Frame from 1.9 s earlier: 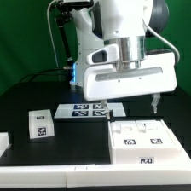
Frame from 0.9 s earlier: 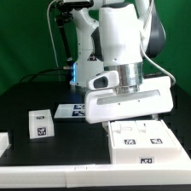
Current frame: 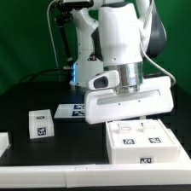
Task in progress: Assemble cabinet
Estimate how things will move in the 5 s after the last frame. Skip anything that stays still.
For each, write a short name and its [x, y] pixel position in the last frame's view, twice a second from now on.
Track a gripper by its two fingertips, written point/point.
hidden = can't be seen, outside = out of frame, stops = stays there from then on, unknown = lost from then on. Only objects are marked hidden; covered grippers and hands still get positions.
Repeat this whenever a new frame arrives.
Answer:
white two-door cabinet body: [141, 143] [139, 137] [137, 129] [135, 123] [142, 131] stops
gripper: [127, 138]/[136, 136] [122, 128]/[130, 127] [120, 100]/[129, 99] [122, 89]/[131, 88] [126, 86]/[133, 85] [103, 95]/[132, 92] [55, 104]/[88, 100] [39, 104]/[74, 100] [33, 106]/[67, 102] [18, 113]/[50, 108] [23, 119]/[54, 114]

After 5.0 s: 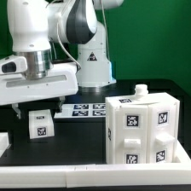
white rectangular cabinet top: [41, 124] [41, 124] [44, 123] [50, 100] [91, 77] [103, 74] [115, 71] [126, 69] [134, 71] [141, 76] [145, 80]
gripper: [23, 119]/[54, 114] [26, 126]/[57, 121] [30, 125]/[51, 122] [37, 102]/[59, 100] [76, 75]/[101, 74] [87, 75]/[113, 75] [96, 72]/[124, 70] [111, 70]/[139, 68] [118, 75]/[145, 72] [122, 82]/[151, 79] [129, 84]/[157, 81]

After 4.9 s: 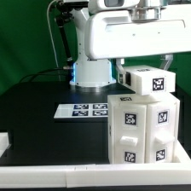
white rectangular cabinet top: [146, 80] [145, 83] [145, 83] [143, 83] [141, 83] [143, 82] [146, 81] [150, 81] [147, 82] [144, 83] [141, 83]
gripper: [129, 83]/[157, 80] [128, 87]/[156, 84] [129, 87]/[157, 84] [129, 87]/[157, 84] [128, 86]/[158, 84] [132, 86]/[158, 84] [137, 85]/[157, 84] [145, 84]/[153, 84] [151, 83]/[146, 86] [156, 76]/[149, 79] [154, 67]/[150, 67]

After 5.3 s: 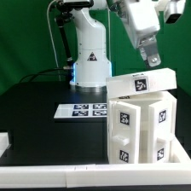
gripper: [150, 68]/[155, 65] [139, 68]/[167, 59] [131, 70]/[173, 58] [126, 68]/[170, 58] [128, 68]/[164, 61] [137, 69]/[154, 67] [138, 74]/[141, 73] [139, 86]/[141, 82] [138, 85]/[141, 82] [131, 85]/[145, 82] [127, 86]/[152, 82]

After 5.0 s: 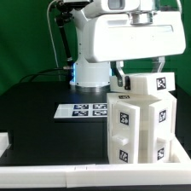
white rectangular cabinet top: [143, 83] [142, 84] [141, 84] [142, 83] [143, 83] [145, 82] [147, 82] [144, 83] [141, 84] stops
gripper: [127, 86]/[152, 82] [126, 86]/[157, 83] [127, 86]/[157, 83] [131, 85]/[155, 83] [135, 85]/[150, 84] [141, 83]/[147, 85] [147, 82]/[146, 85] [155, 81]/[146, 85] [156, 70]/[146, 73] [155, 70]/[153, 73] [145, 69]/[169, 65]

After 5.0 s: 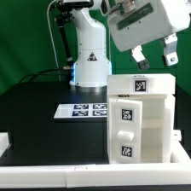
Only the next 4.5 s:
gripper: [145, 69]/[169, 65] [138, 71]/[175, 63] [134, 72]/[178, 63] [134, 73]/[169, 64] [141, 75]/[157, 69] [142, 78]/[144, 73] [137, 85]/[137, 79] [136, 84]/[138, 79] [128, 84]/[140, 79] [124, 84]/[149, 80]

